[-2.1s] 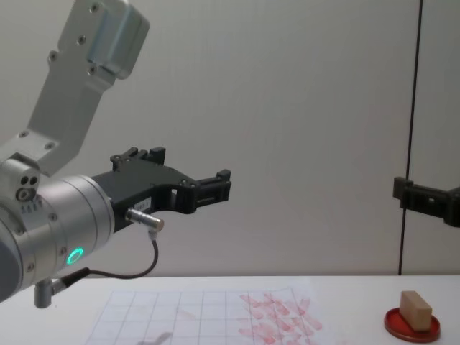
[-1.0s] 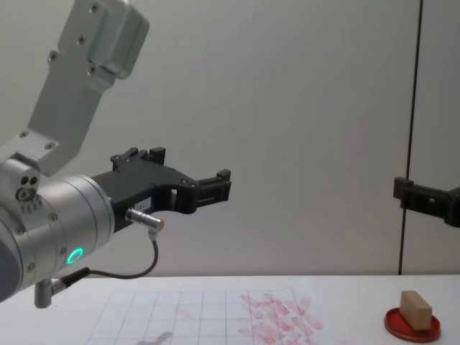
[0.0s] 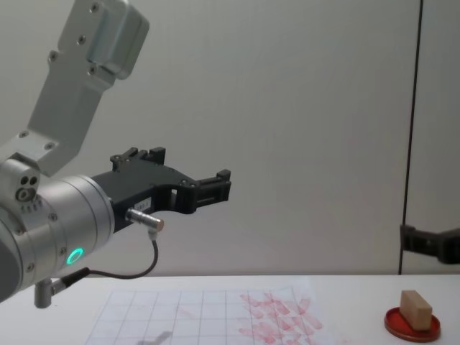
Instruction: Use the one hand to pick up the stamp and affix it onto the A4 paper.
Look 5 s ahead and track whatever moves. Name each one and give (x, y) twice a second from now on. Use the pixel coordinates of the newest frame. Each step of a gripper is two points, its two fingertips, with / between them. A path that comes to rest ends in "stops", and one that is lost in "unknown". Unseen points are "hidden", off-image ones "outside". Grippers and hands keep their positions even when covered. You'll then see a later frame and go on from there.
wooden block stamp: (415, 310) (415, 310) (415, 310) (415, 310) (415, 311) (413, 316) (414, 312) (396, 304) (367, 298) (337, 291) (319, 302)
robot's right gripper: (398, 237)/outside (400, 270)/outside (401, 289)/outside (401, 297)/(441, 291) (406, 306)/(420, 303) (404, 315)/(417, 313) (405, 318)/(418, 316) (392, 257)/(406, 255) (360, 215)/(373, 212) (327, 261)/(340, 257) (299, 306)/(312, 301)

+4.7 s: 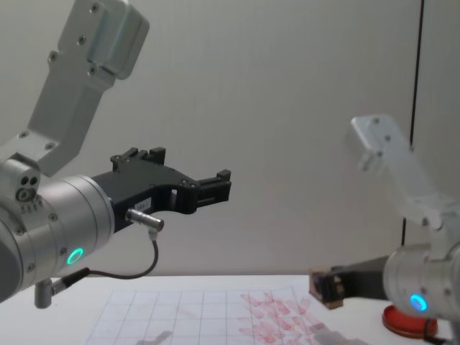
wooden block stamp: (326, 288) (314, 311) (308, 326) (308, 329) (309, 326) (307, 282) (323, 243) (370, 246) (405, 276) (413, 305) (414, 306)
robot's right gripper: (313, 282)/(326, 278) (294, 316)/(307, 311) (296, 324)/(308, 319) (296, 340)/(309, 335) (295, 344)/(308, 340) (289, 301)/(302, 297) (303, 241)/(317, 239) (357, 248)/(371, 246) (396, 282)/(410, 280) (399, 299)/(416, 296) (377, 297)/(421, 290)

